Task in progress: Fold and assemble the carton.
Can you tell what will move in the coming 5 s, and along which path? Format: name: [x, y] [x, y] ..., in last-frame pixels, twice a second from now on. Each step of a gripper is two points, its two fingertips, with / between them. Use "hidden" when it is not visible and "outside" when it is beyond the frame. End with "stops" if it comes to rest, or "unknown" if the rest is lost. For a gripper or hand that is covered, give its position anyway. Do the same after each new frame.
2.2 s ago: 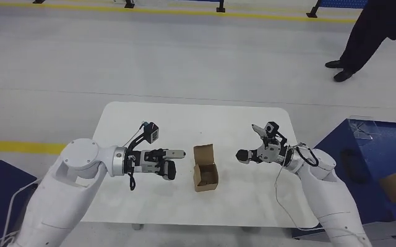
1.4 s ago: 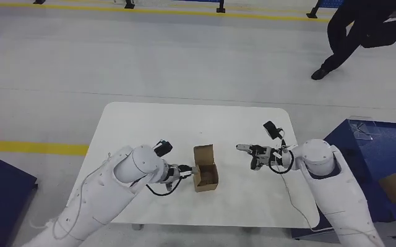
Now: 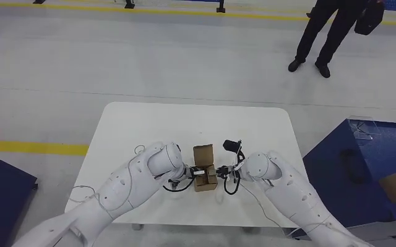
robot's left gripper: [173, 186]/[204, 173] [181, 167]/[210, 155] [161, 153]/[186, 135] [171, 158]/[199, 144] [177, 164]/[205, 153] [179, 175]/[209, 166] [180, 175]/[210, 167] [180, 174]/[210, 166] [180, 175]/[210, 166] stops
robot's right gripper: [208, 173]/[235, 177] [213, 159]/[239, 164] [218, 177]/[240, 179] [215, 191]/[240, 190] [217, 182]/[243, 183] [222, 172]/[247, 176] [224, 169]/[245, 173] [214, 172]/[238, 172] [212, 171]/[238, 169] [212, 168]/[238, 167] [212, 166]/[237, 166]

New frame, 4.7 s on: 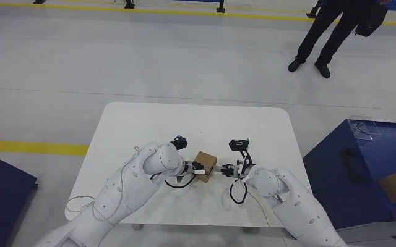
robot's left gripper: [180, 176]/[210, 168] [180, 177]/[210, 169] [181, 175]/[211, 166] [183, 173]/[212, 164] [183, 156]/[216, 164] [177, 152]/[213, 163] [177, 152]/[213, 163] [187, 158]/[220, 180] [189, 156]/[218, 176] [188, 157]/[217, 175] [194, 157]/[212, 169]
robot's right gripper: [212, 168]/[237, 166] [213, 162]/[239, 163] [210, 165]/[237, 165] [209, 163]/[235, 165] [223, 149]/[242, 161] [223, 149]/[243, 161] [223, 149]/[243, 161] [238, 139]/[256, 153] stops

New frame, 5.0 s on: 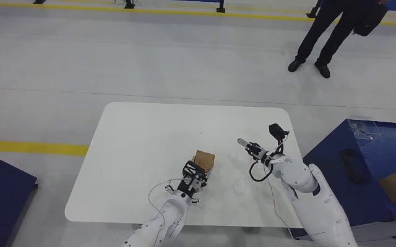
brown cardboard carton: [203, 165] [207, 159] [208, 170] stops
robot's left gripper: [194, 157]/[212, 169] [196, 153]/[212, 162] [197, 160]/[217, 176] [189, 155]/[221, 179] [164, 146]/[197, 159] [165, 150]/[196, 162] [168, 153]/[199, 165] [163, 146]/[196, 155] [174, 150]/[206, 164] stops
robot's right gripper: [238, 139]/[256, 153] [238, 139]/[256, 153] [238, 139]/[256, 153] [230, 150]/[252, 157] [216, 169]/[241, 165] [215, 171]/[240, 166] [213, 170]/[239, 165] [219, 165]/[244, 163] [219, 167]/[244, 165] [216, 168]/[241, 165] [219, 167]/[244, 163]

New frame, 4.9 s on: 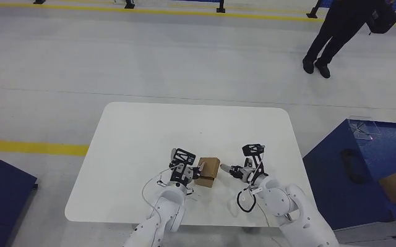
robot's left gripper: [174, 150]/[206, 163] [175, 150]/[207, 164] [175, 151]/[207, 165] [175, 151]/[206, 164] [173, 146]/[206, 159] [181, 142]/[213, 161] [186, 144]/[216, 168] [198, 137]/[207, 175] [202, 141]/[207, 178] [199, 152]/[196, 188] [197, 150]/[195, 183]
robot's right gripper: [220, 166]/[245, 163] [216, 168]/[241, 164] [214, 168]/[239, 164] [213, 164]/[239, 161] [213, 164]/[240, 162] [221, 156]/[246, 159] stops

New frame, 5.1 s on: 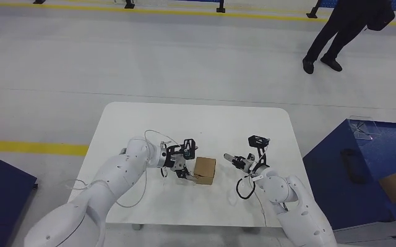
brown cardboard carton: [205, 171] [205, 171] [205, 172] [207, 174] [210, 176] [213, 180] [213, 178] [217, 179] [214, 184] [205, 185] [199, 184]
robot's left gripper: [197, 149]/[197, 182] [202, 152]/[201, 184] [203, 155]/[202, 184] [203, 158]/[201, 184] [205, 160]/[203, 183] [209, 165]/[208, 188] [209, 166]/[209, 189] [213, 166]/[213, 189] [202, 173]/[205, 189] [196, 175]/[203, 180] [191, 147]/[201, 164]
robot's right gripper: [223, 155]/[248, 159] [223, 155]/[248, 159] [223, 155]/[248, 159] [223, 155]/[248, 159] [223, 155]/[248, 159] [223, 155]/[248, 159] [224, 155]/[248, 159] [233, 142]/[255, 150] [238, 140]/[259, 151] [236, 143]/[258, 153] [231, 147]/[253, 156]

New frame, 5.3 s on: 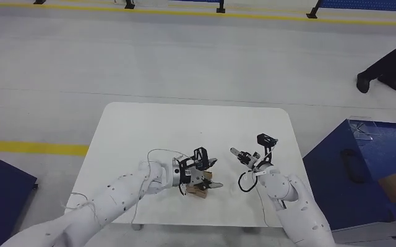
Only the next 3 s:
robot's left gripper: [216, 161]/[222, 187] [215, 185]/[215, 186] [209, 186]/[209, 186] [210, 185]/[211, 185] [209, 183]/[209, 184] [206, 179]/[206, 179] [187, 154]/[187, 154]

